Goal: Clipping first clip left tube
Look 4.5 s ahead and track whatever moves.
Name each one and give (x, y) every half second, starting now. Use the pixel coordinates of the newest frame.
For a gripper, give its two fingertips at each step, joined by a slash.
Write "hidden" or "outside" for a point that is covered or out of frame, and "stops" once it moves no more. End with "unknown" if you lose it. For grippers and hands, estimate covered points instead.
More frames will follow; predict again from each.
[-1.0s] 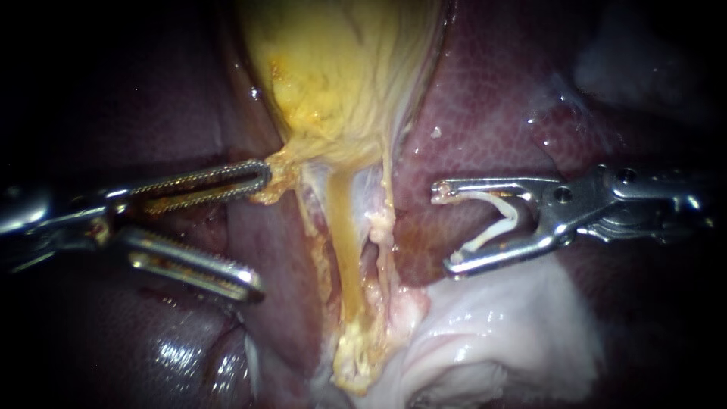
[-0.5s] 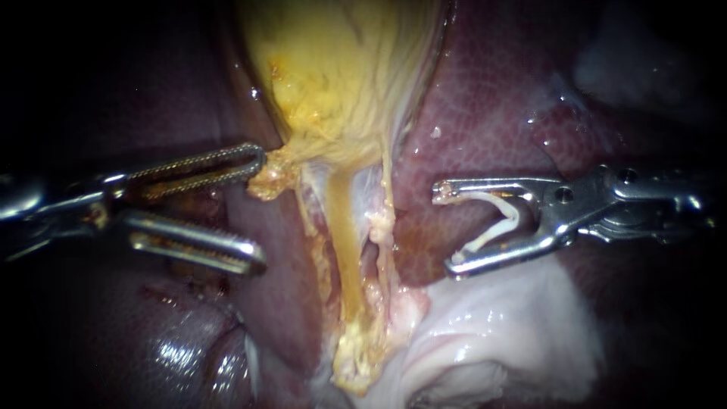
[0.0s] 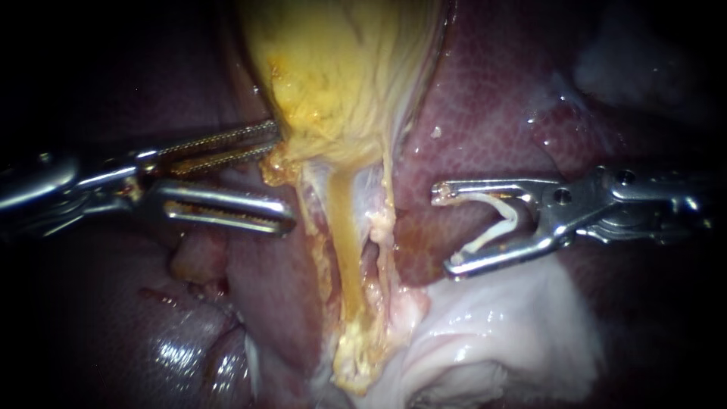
white surgical clip: (486, 223) (484, 224) (479, 229) (459, 243) (393, 284) (377, 288) (359, 299) (351, 318) (337, 328) (333, 332)
yellow cystic duct tube: (346, 245) (346, 245) (346, 245) (345, 246) (335, 247) (321, 247) (316, 246) (314, 244) (318, 244) (320, 247)
left gripper: (278, 132)/(291, 220) (267, 123)/(275, 208) (284, 149)/(291, 192) (295, 169)/(301, 180) (278, 169)/(285, 179) (254, 165)/(260, 176) (249, 159)/(256, 169) (250, 148)/(257, 157) (264, 145)/(270, 154) (268, 145)/(274, 156)
right gripper: (434, 192)/(446, 270) (432, 193)/(445, 272) (427, 198)/(440, 277) (410, 212)/(421, 289) (354, 254)/(360, 322) (342, 259)/(344, 326) (331, 272)/(327, 338) (315, 294)/(323, 359) (294, 314)/(306, 361) (292, 329)/(298, 351)

